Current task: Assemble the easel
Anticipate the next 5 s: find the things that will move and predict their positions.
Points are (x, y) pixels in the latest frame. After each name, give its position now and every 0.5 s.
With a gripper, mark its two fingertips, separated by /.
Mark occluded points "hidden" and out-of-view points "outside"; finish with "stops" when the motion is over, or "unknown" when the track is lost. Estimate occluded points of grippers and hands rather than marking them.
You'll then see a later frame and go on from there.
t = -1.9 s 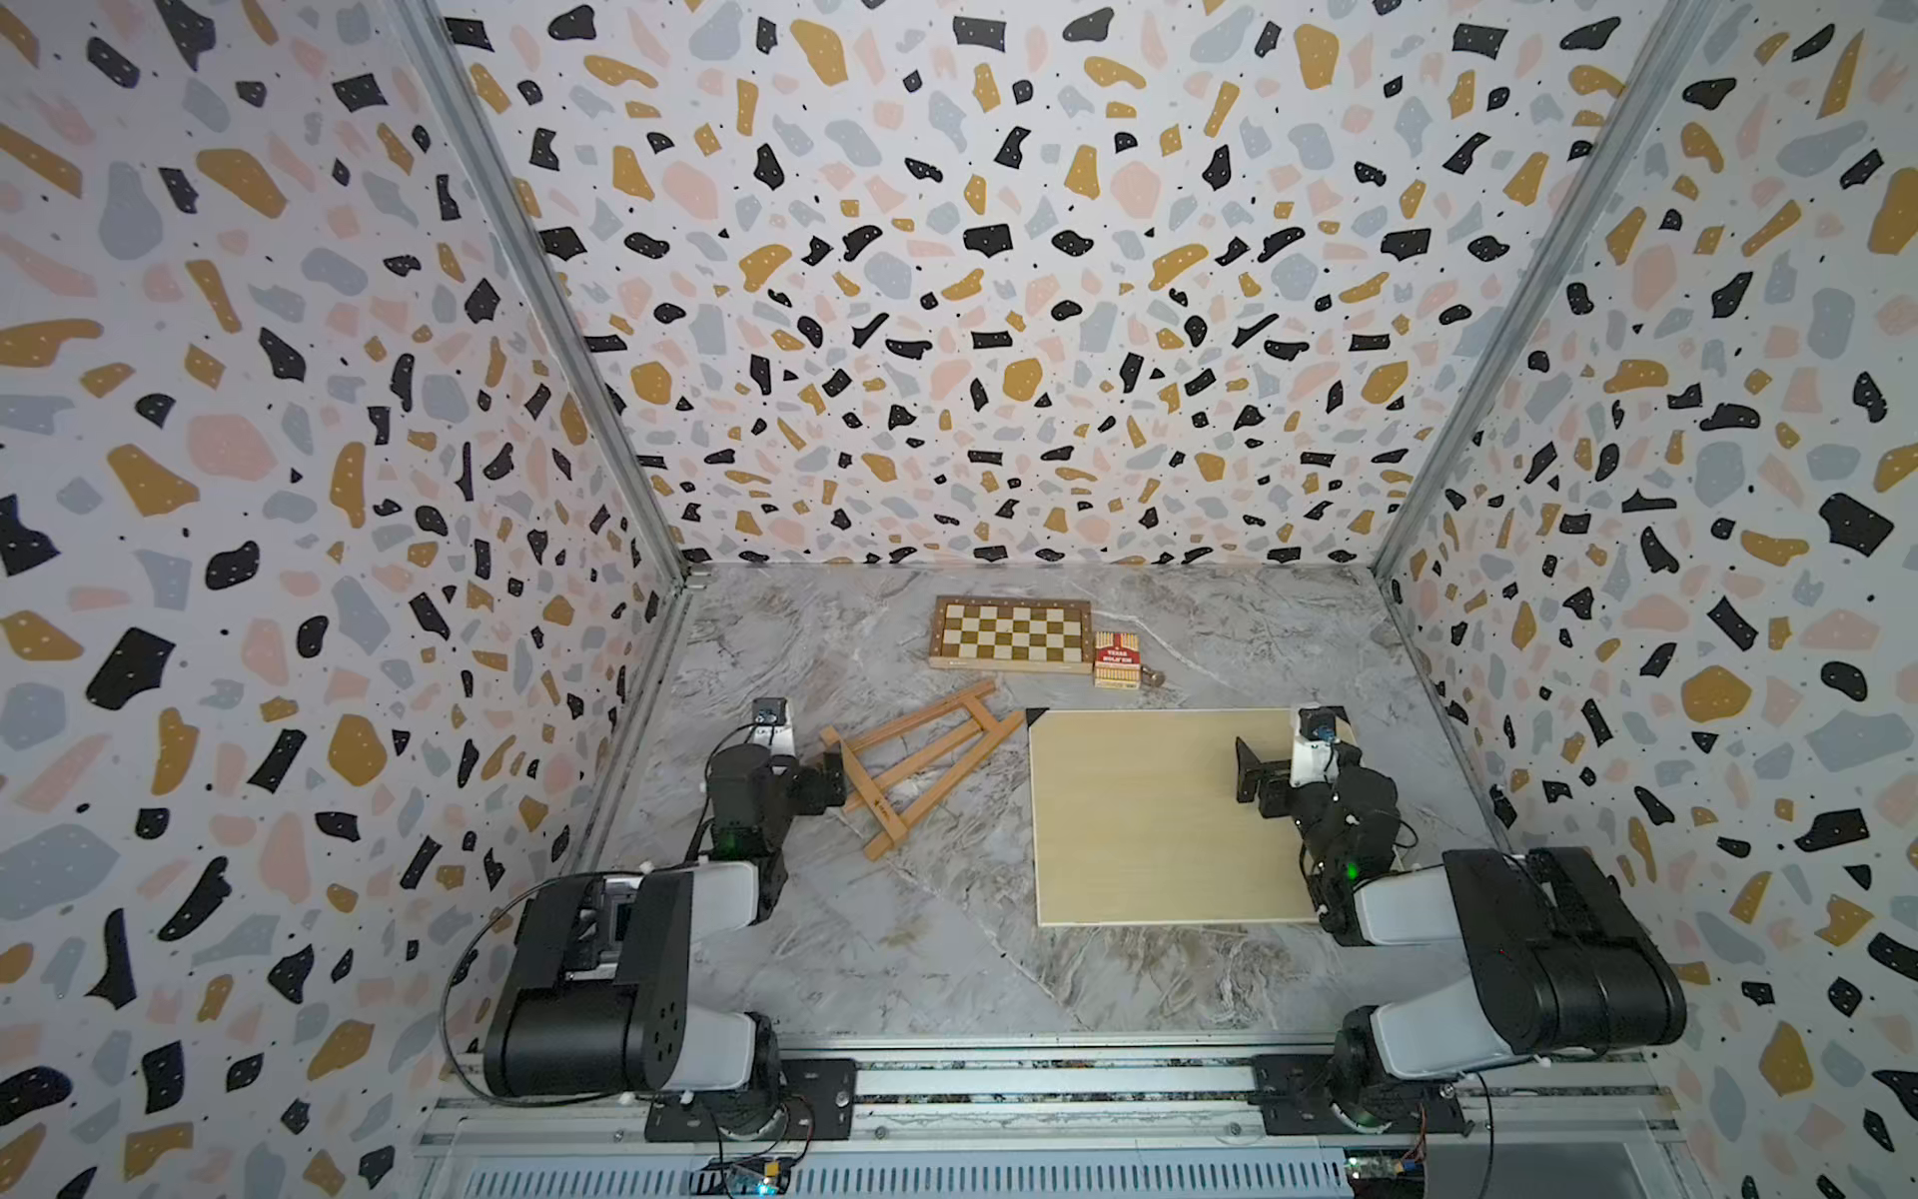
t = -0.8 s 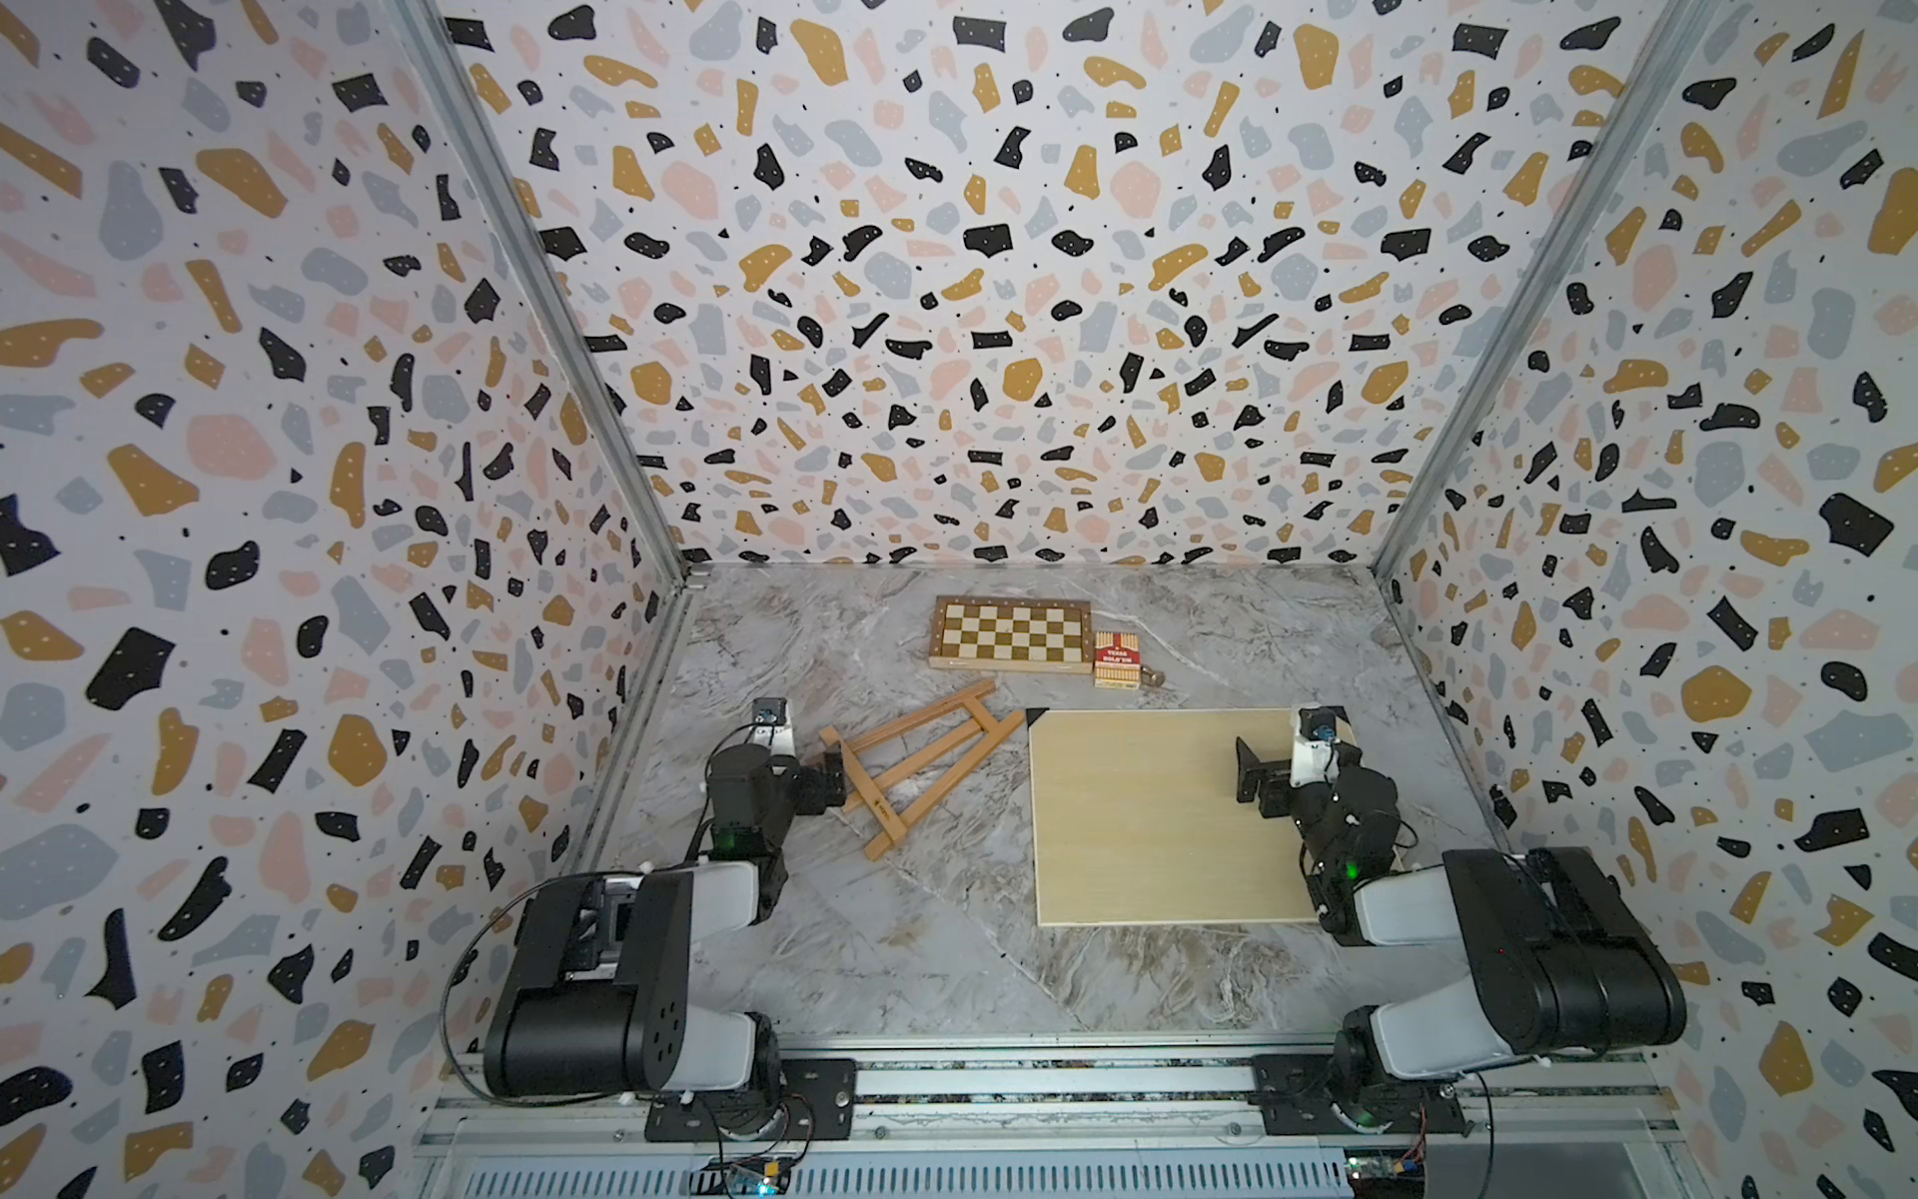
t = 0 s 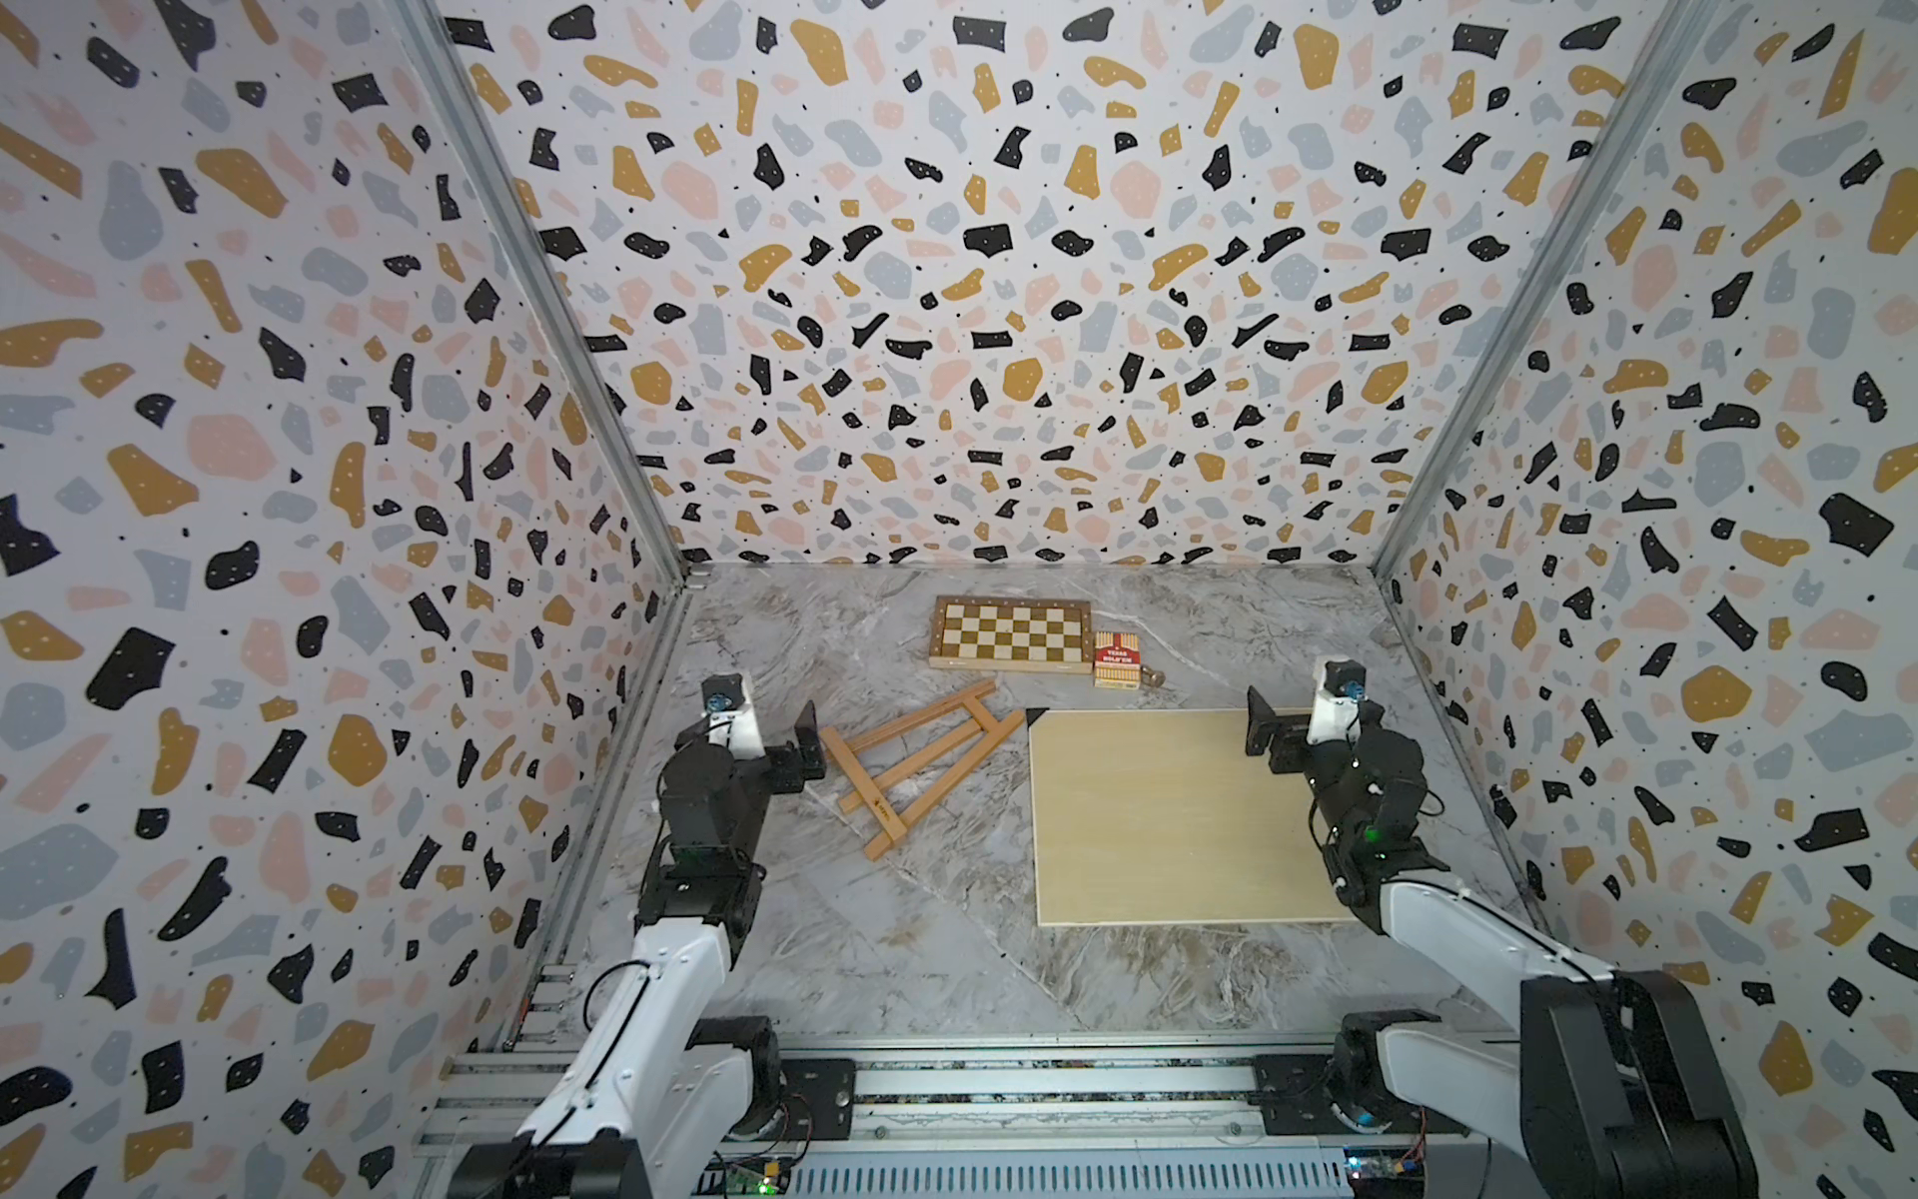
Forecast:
wooden easel frame: (920, 761) (920, 761) (920, 761) (920, 761) (920, 761) (920, 761) (920, 761) (934, 751) (957, 735) stops
robot's left gripper: (723, 712)/(805, 705) (720, 722)/(792, 689) (833, 726)/(904, 728) (939, 743)/(982, 767) (942, 766)/(975, 789) (948, 778)/(968, 791) (955, 774)/(964, 780) (960, 724)/(971, 730) (996, 726)/(1005, 730) stops
robot's right gripper: (1254, 689)/(1332, 686) (1253, 699)/(1314, 717) (1104, 780)/(1161, 769) (1082, 785)/(1138, 770) (1091, 771)/(1148, 754) (1096, 767)/(1155, 750) (1103, 763)/(1164, 748) (1083, 761)/(1145, 742) (1027, 781)/(1079, 741) (990, 803)/(1037, 751) (973, 792)/(1019, 742)

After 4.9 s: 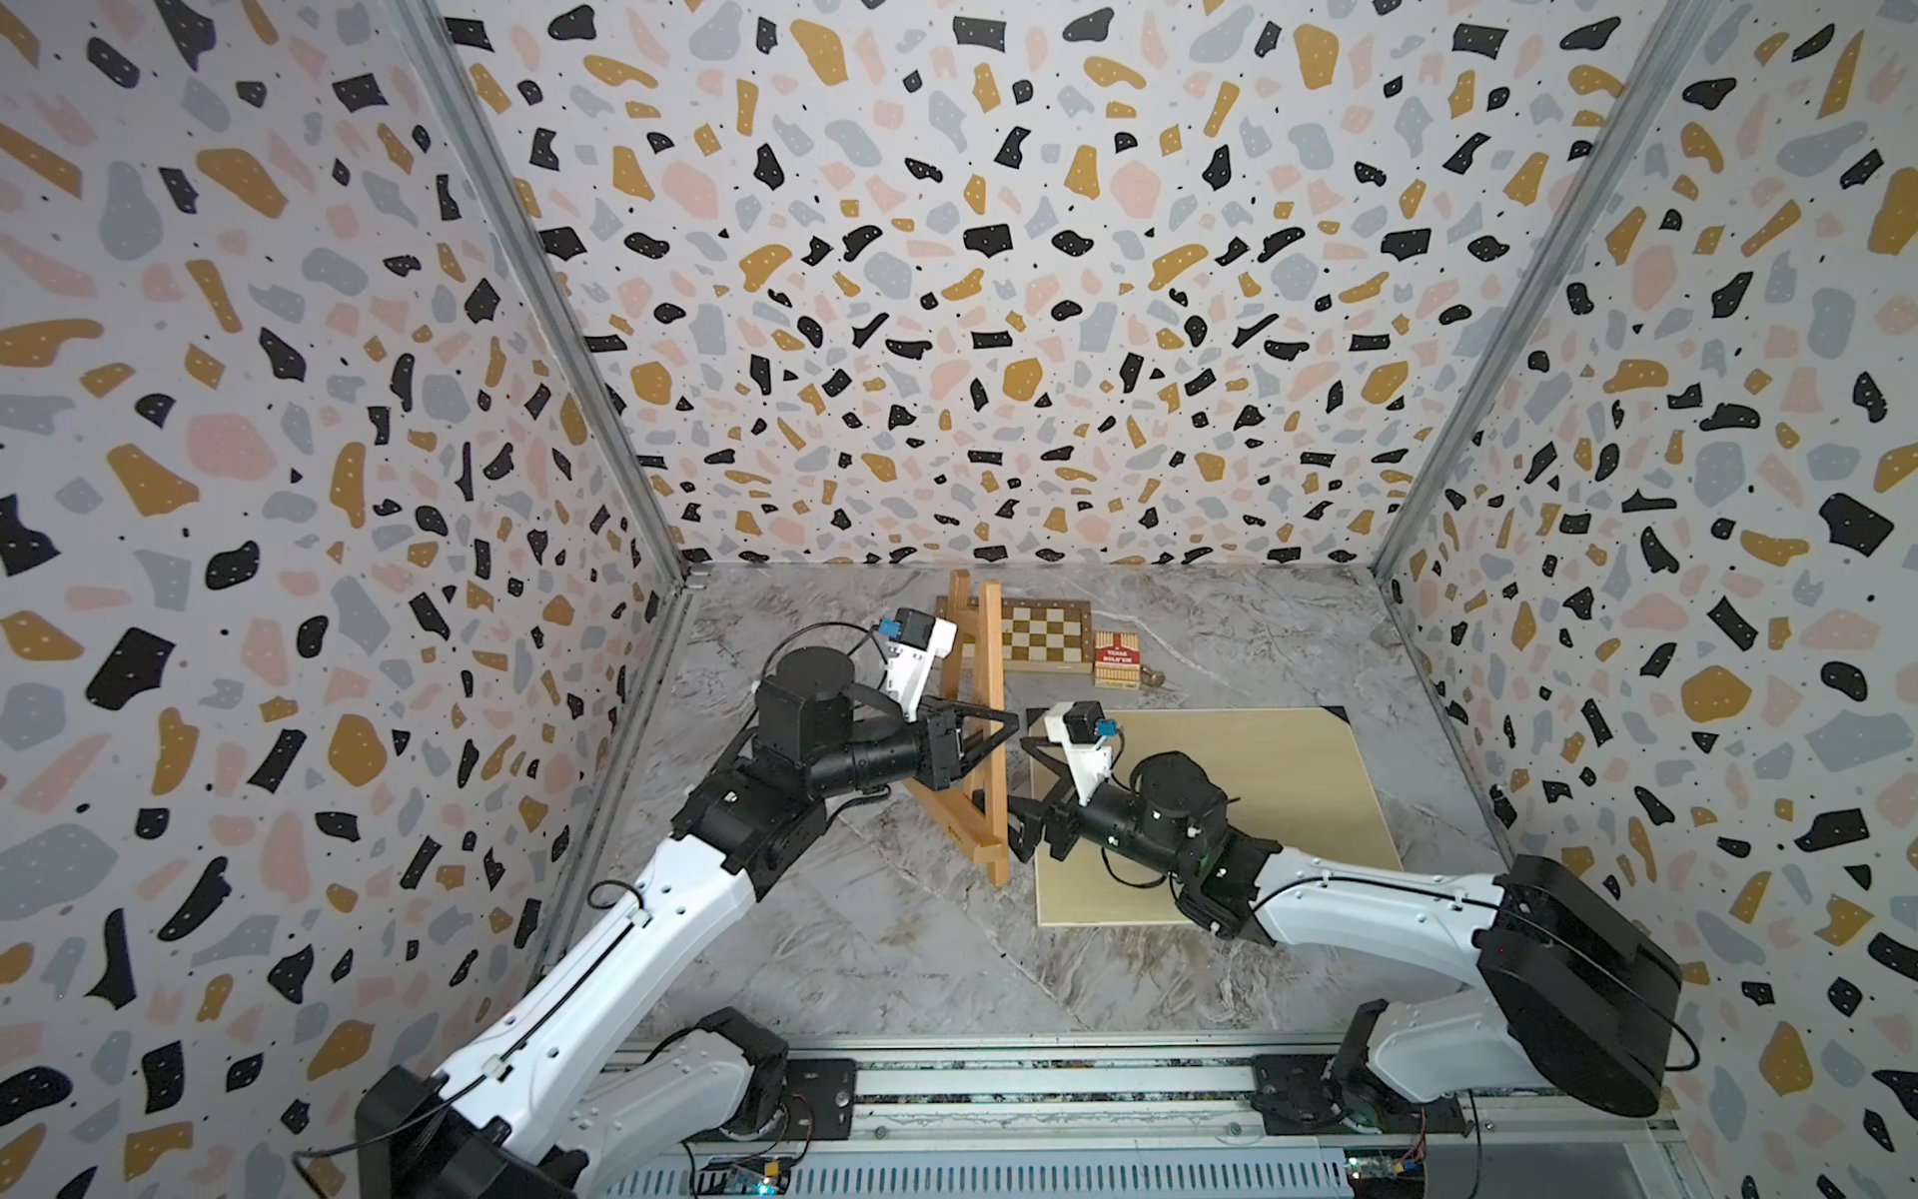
wooden easel frame: (968, 731) (968, 728) (959, 733) (950, 737) (929, 740) (926, 707) (941, 687) (949, 676) stops
robot's left gripper: (1006, 716)/(1014, 718) (1004, 711)/(1012, 713) (991, 730)/(1000, 732) (982, 730)/(991, 733) (959, 721)/(971, 722) (961, 690)/(973, 689) (975, 667)/(987, 666) (978, 665)/(1004, 664) (955, 664)/(1019, 659) (989, 758)/(1054, 754) (1020, 848)/(1085, 841)
robot's right gripper: (974, 796)/(1021, 744) (975, 769)/(1030, 728) (1039, 724)/(1105, 702) (1054, 705)/(1122, 689) (1073, 711)/(1137, 691) (1139, 717)/(1203, 713) (1161, 717)/(1226, 718) (1167, 716)/(1230, 718) (1209, 720)/(1276, 736) (1330, 761)/(1391, 808) (1368, 791)/(1420, 850)

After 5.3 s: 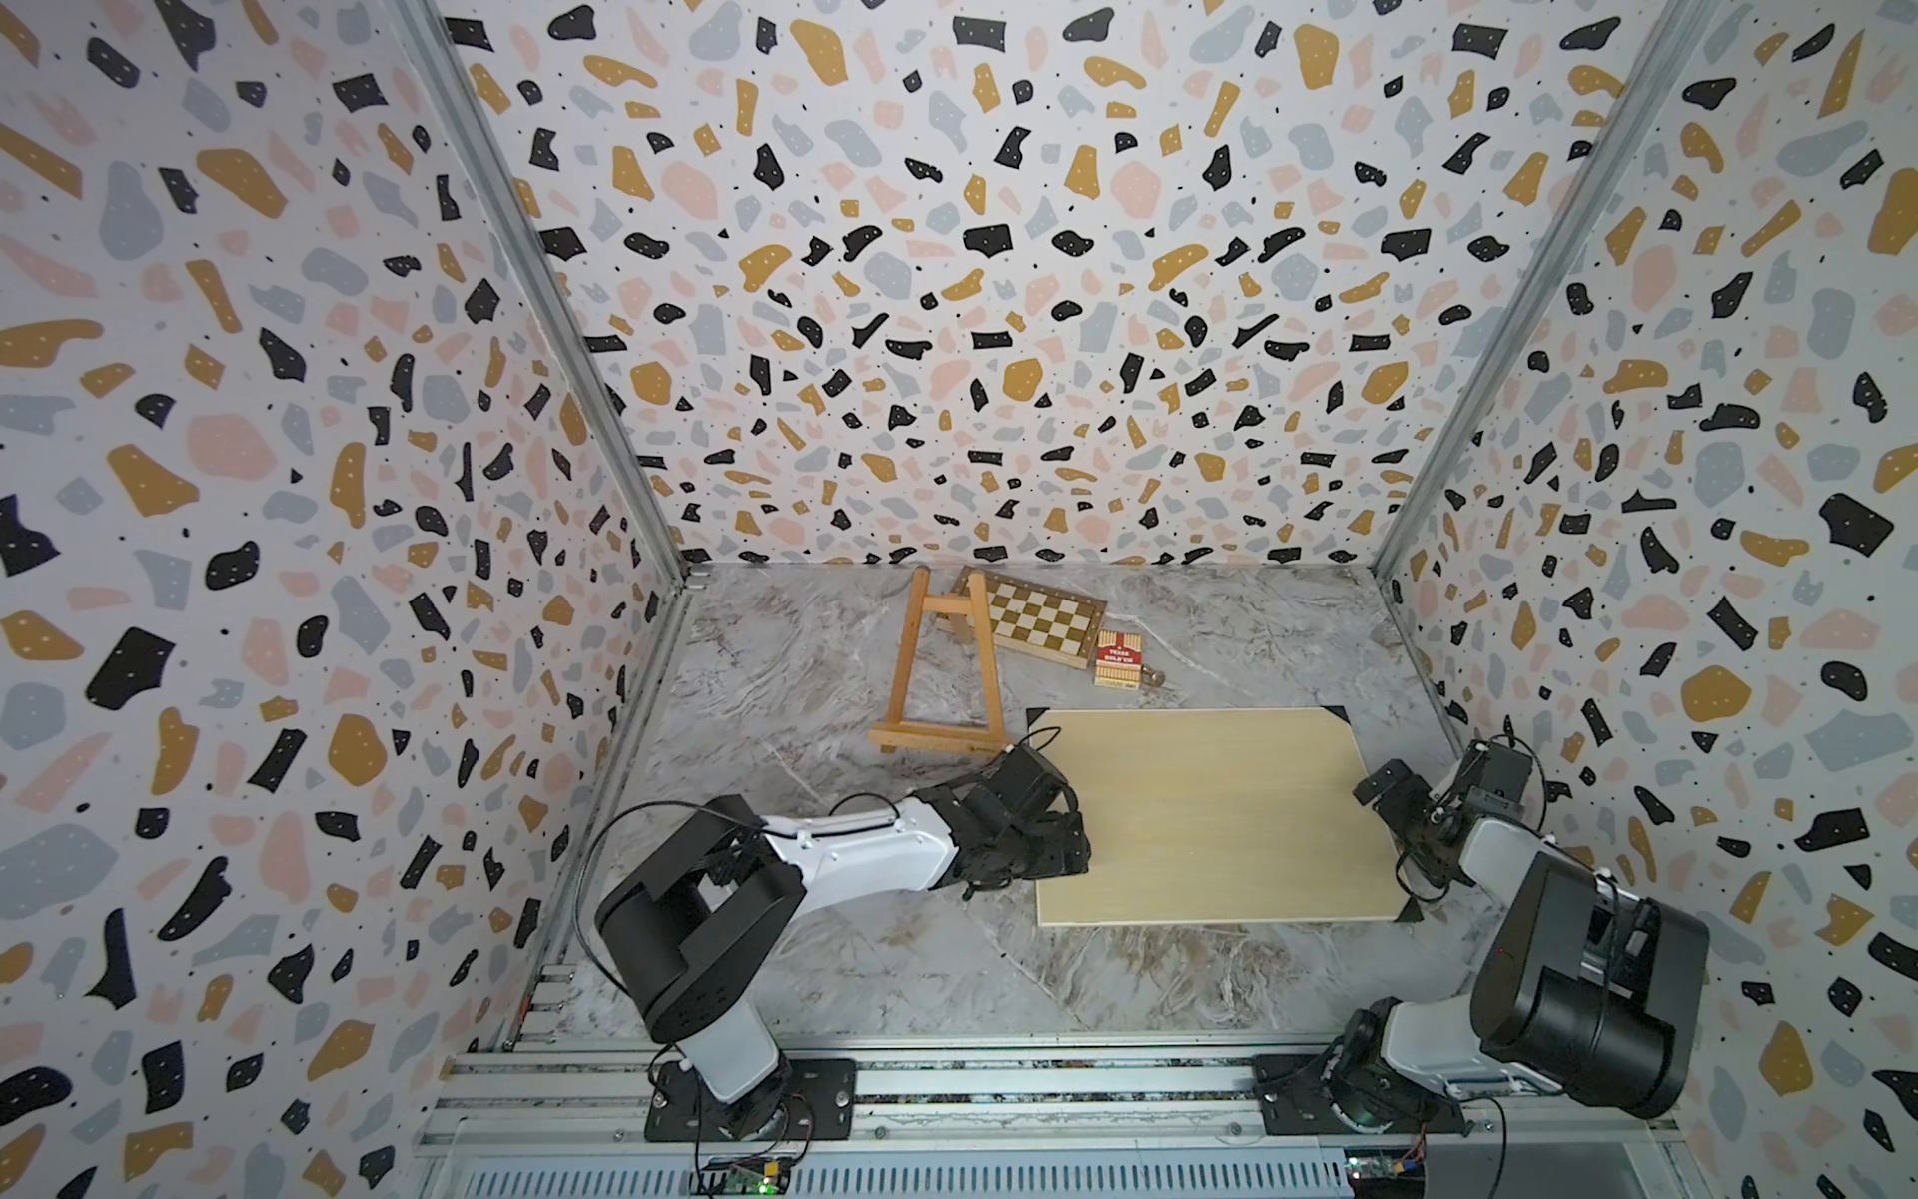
light wooden board with black corners: (1205, 812) (1199, 815) (1166, 824) (1159, 831) (1157, 833) (1157, 833) (1157, 833) (1157, 833) (1157, 833) (1163, 836) (1151, 866)
robot's left gripper: (1024, 857)/(1087, 849) (1024, 869)/(1083, 858) (986, 904)/(1043, 893) (943, 930)/(1006, 919) (918, 761)/(985, 758) (942, 696)/(990, 697) (943, 688)/(979, 686) (947, 738)/(993, 730) (955, 848)/(1010, 836) (985, 877)/(1036, 864) (978, 937)/(1028, 921)
robot's right gripper: (1363, 786)/(1413, 844) (1337, 799)/(1387, 856) (1297, 819)/(1353, 872) (1294, 829)/(1350, 885) (1241, 773)/(1304, 809) (1210, 758)/(1275, 785) (1213, 755)/(1279, 782) (1290, 768)/(1348, 813) (1283, 783)/(1340, 829) (1282, 795)/(1340, 839) (1272, 812)/(1332, 853)

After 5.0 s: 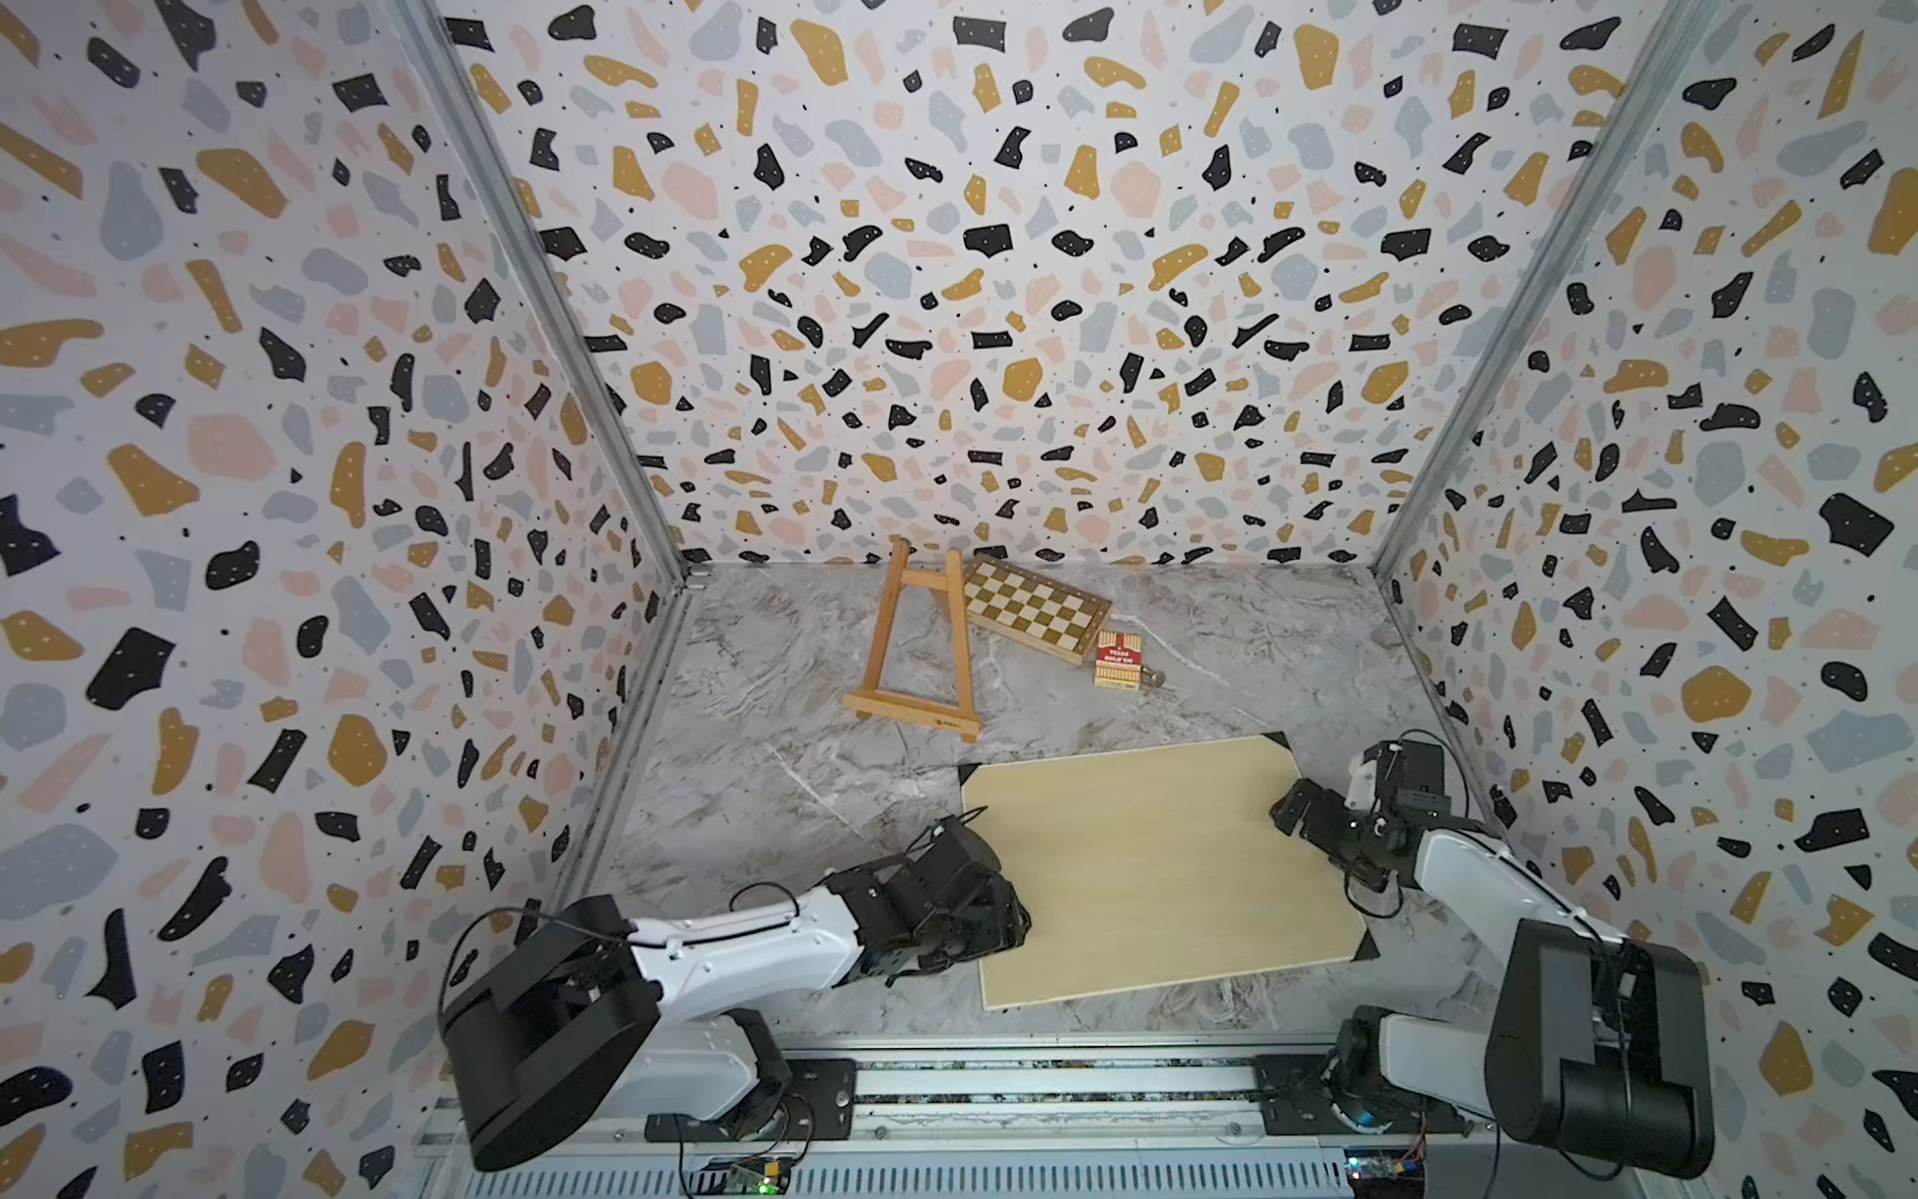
light wooden board with black corners: (1151, 866) (1079, 893) (1065, 889) (1051, 884) (1040, 881) (1028, 890) (1009, 900) (995, 897) (984, 888) stops
robot's left gripper: (978, 937)/(1028, 921) (889, 969)/(949, 941) (879, 941)/(938, 910) (885, 913)/(938, 883) (845, 886)/(897, 856) (844, 880)/(895, 849) (823, 873)/(873, 841) (805, 871)/(855, 838) stops
robot's right gripper: (1272, 812)/(1332, 853) (1207, 829)/(1268, 861) (1213, 815)/(1269, 845) (1187, 820)/(1241, 843) (1160, 845)/(1212, 861) (1154, 857)/(1209, 871) (1148, 895)/(1196, 911) (1145, 866)/(1179, 882) (1139, 835)/(1169, 860) (1135, 831)/(1167, 863) (1138, 823)/(1165, 848)

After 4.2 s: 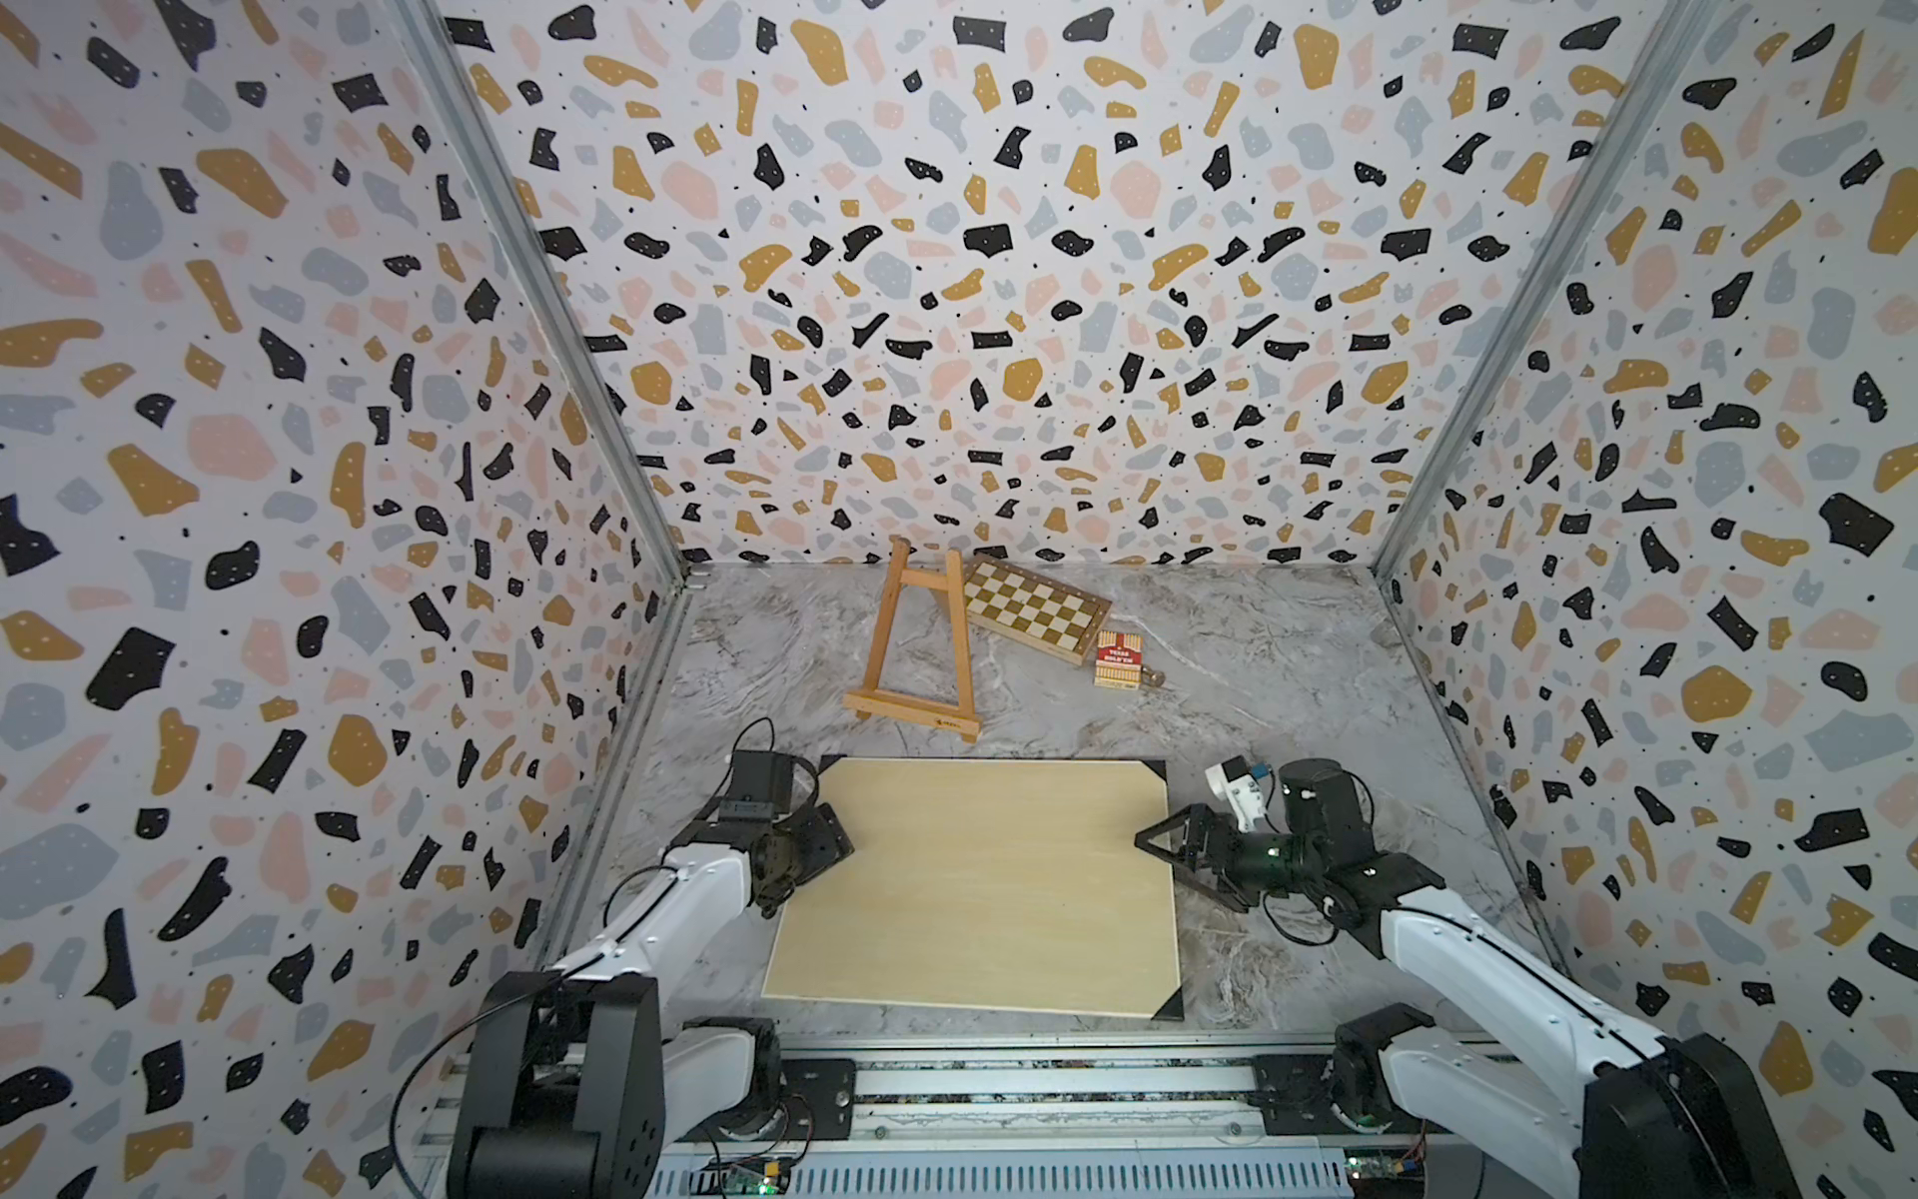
light wooden board with black corners: (980, 884) (985, 879) (990, 874) (995, 869) (1001, 854) (1004, 856) (1007, 864) (1028, 851) (1065, 851) (1071, 854) (1036, 860)
robot's left gripper: (798, 874)/(848, 840) (797, 874)/(847, 840) (799, 873)/(849, 842) (810, 878)/(861, 846) (817, 878)/(865, 847) (815, 878)/(865, 846) (823, 872)/(869, 841) (876, 860)/(913, 833) (873, 879)/(912, 849) (879, 891)/(921, 857) (862, 900)/(910, 865)
robot's right gripper: (1133, 840)/(1167, 872) (1136, 827)/(1166, 853) (1137, 823)/(1165, 851) (1157, 815)/(1180, 845) (1170, 796)/(1182, 815) (1160, 793)/(1180, 815) (1165, 826)/(1192, 859) (1143, 810)/(1154, 829) (1225, 785)/(1265, 828) (1225, 824)/(1275, 863) (1159, 880)/(1209, 903)

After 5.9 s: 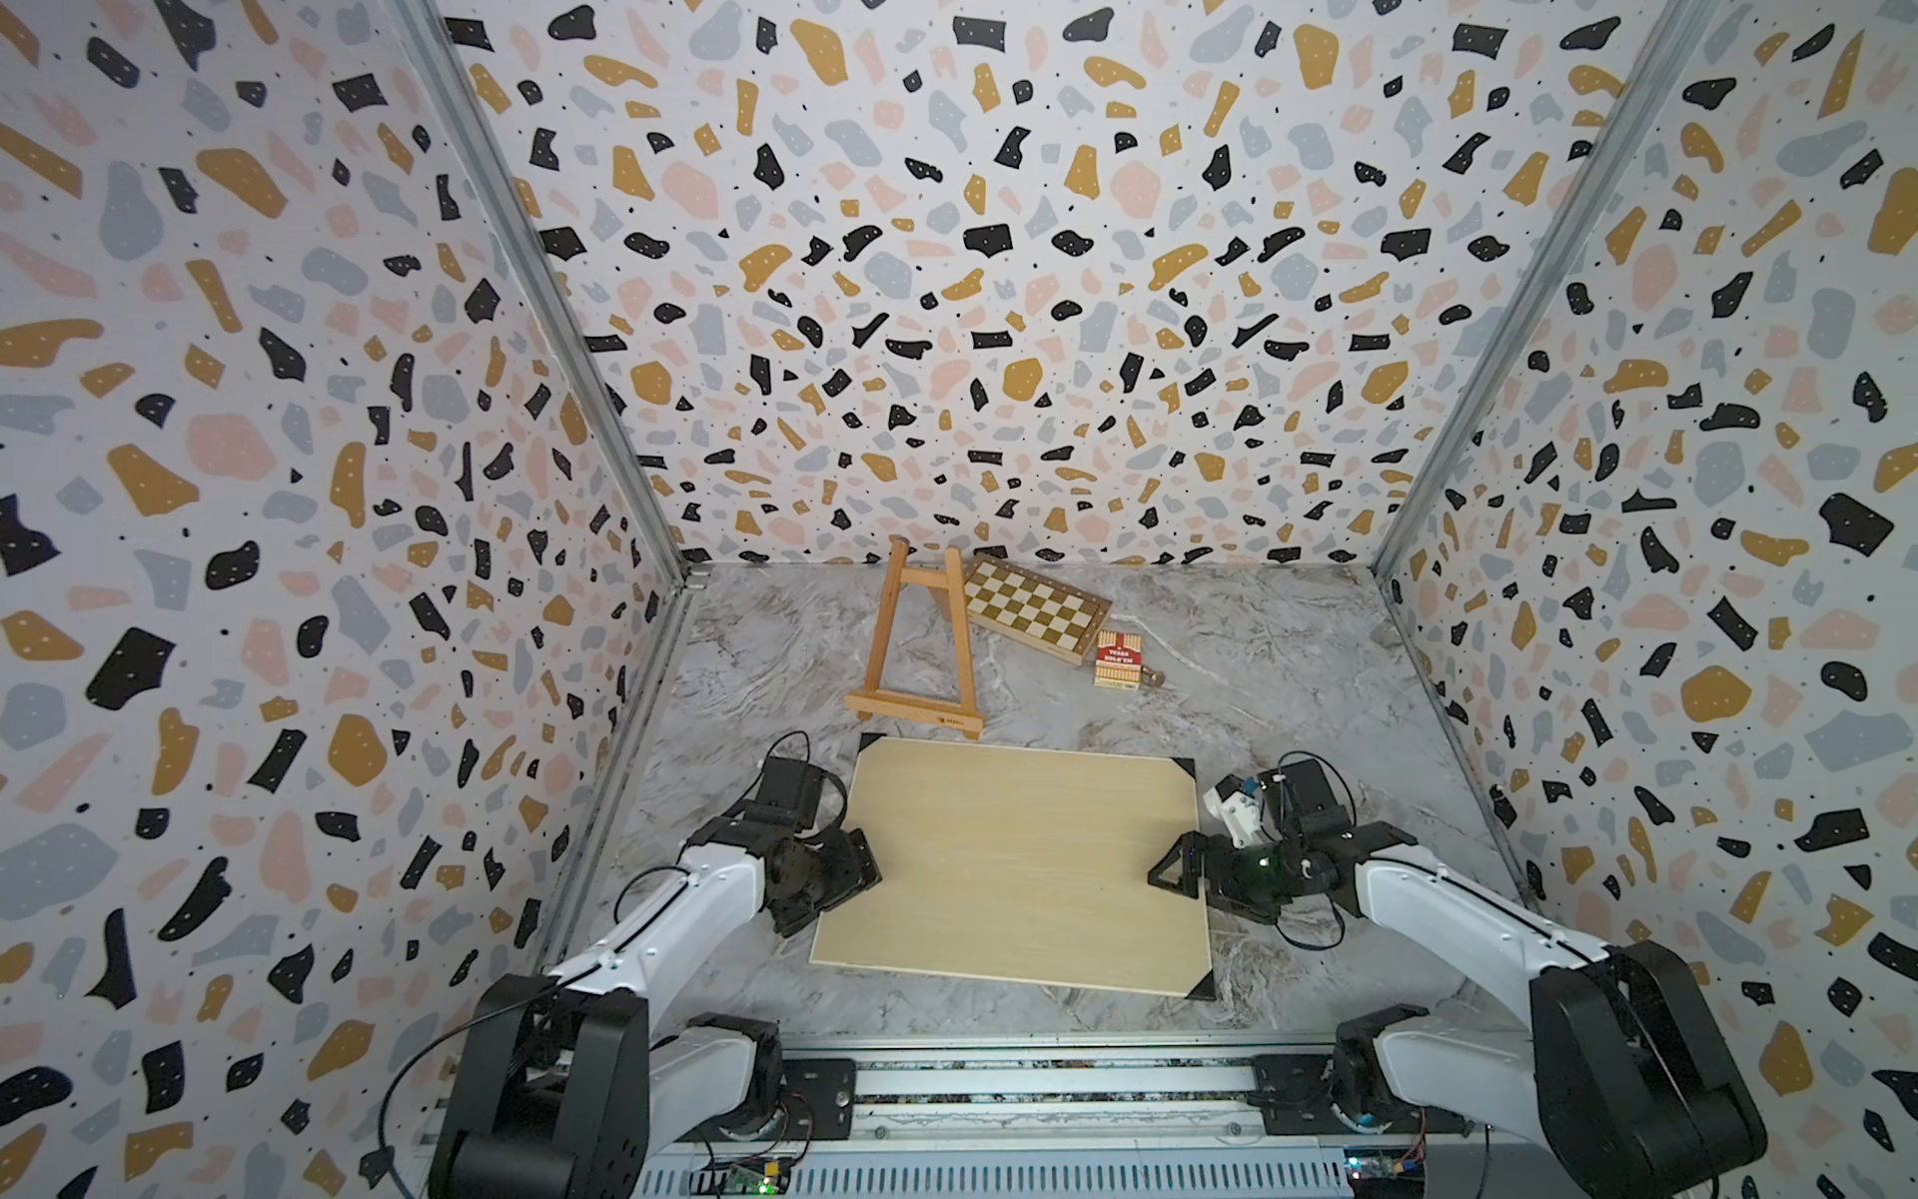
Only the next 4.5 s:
light wooden board with black corners: (1022, 863) (1023, 861) (1024, 859) (1025, 857) (1030, 856) (1034, 855) (1040, 854) (1050, 850) (1060, 838) (1071, 820)
robot's left gripper: (822, 908)/(878, 874) (811, 902)/(868, 870) (798, 895)/(855, 863) (849, 892)/(898, 860) (836, 906)/(889, 870) (837, 917)/(891, 880) (850, 913)/(898, 879) (864, 917)/(904, 884) (878, 911)/(912, 877) (889, 871)/(918, 839)
robot's right gripper: (1149, 883)/(1203, 904) (1146, 900)/(1192, 920) (1151, 864)/(1180, 886) (1151, 825)/(1153, 840) (1187, 803)/(1234, 838) (1190, 885)/(1253, 918) (1166, 893)/(1225, 917) (1177, 884)/(1238, 908) (1187, 873)/(1250, 896) (1193, 864)/(1256, 887)

